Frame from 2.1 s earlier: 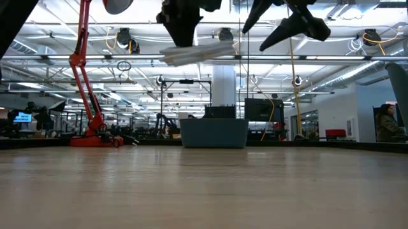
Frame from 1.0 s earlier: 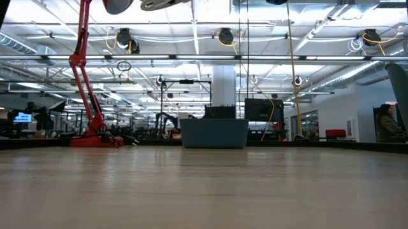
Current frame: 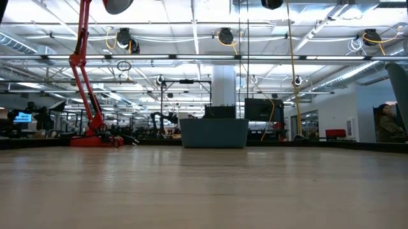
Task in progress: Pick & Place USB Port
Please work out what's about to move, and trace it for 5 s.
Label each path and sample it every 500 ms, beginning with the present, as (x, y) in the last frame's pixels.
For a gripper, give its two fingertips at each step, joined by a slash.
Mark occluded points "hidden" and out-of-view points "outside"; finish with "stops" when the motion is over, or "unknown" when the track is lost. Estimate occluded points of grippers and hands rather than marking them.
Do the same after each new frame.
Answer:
coiled white USB cable: hidden (198, 10) (213, 17) (222, 22) (231, 29) (249, 46) (298, 24) hidden hidden hidden hidden
robot's left gripper: outside (186, 4)/(187, 3) (191, 8)/(192, 7) outside outside (207, 8)/(211, 1) (159, 11)/(164, 7) (166, 6)/(169, 3) (167, 5)/(169, 3) (168, 1)/outside outside
robot's right gripper: outside (223, 12)/(232, 25) (235, 32)/(242, 40) (245, 60)/(255, 67) (246, 62)/(250, 64) (262, 70)/(263, 70) (296, 58)/(298, 59) outside outside outside outside

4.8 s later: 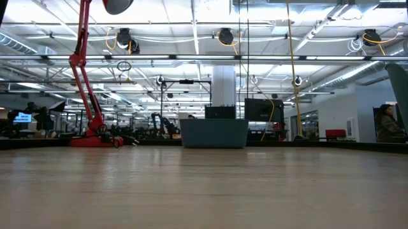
robot's left gripper: outside outside outside outside (174, 12)/(176, 10) (178, 3)/(180, 1) outside outside outside outside outside
robot's right gripper: outside outside outside outside outside outside outside outside outside (328, 42)/(328, 42) (360, 56)/(360, 56)

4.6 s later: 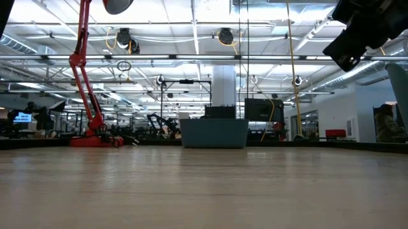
teal plastic bin: (400, 90) (401, 87) (402, 84) (403, 81) (404, 76) (406, 71) (407, 68) hidden hidden hidden hidden
robot's right gripper: (325, 45)/(325, 45) (363, 61)/(363, 61) outside outside outside outside outside (347, 6)/(347, 6) (354, 23)/(354, 23) (337, 69)/(337, 69) (332, 62)/(332, 62)

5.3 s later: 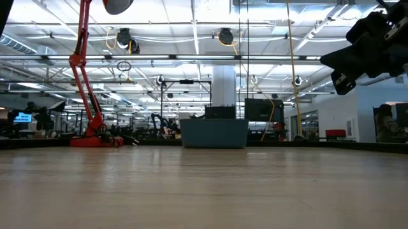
robot's left gripper: outside outside outside outside (255, 3)/(255, 3) (252, 30)/(252, 30) (181, 19)/(181, 19) (127, 36)/(127, 36) (109, 48)/(109, 48) (98, 48)/(98, 48) (95, 58)/(95, 58)
robot's right gripper: (326, 72)/(326, 72) (324, 73)/(324, 73) (324, 73)/(324, 73) (323, 59)/(323, 59) (322, 59)/(322, 59) (322, 58)/(322, 58) (322, 62)/(322, 62) stops

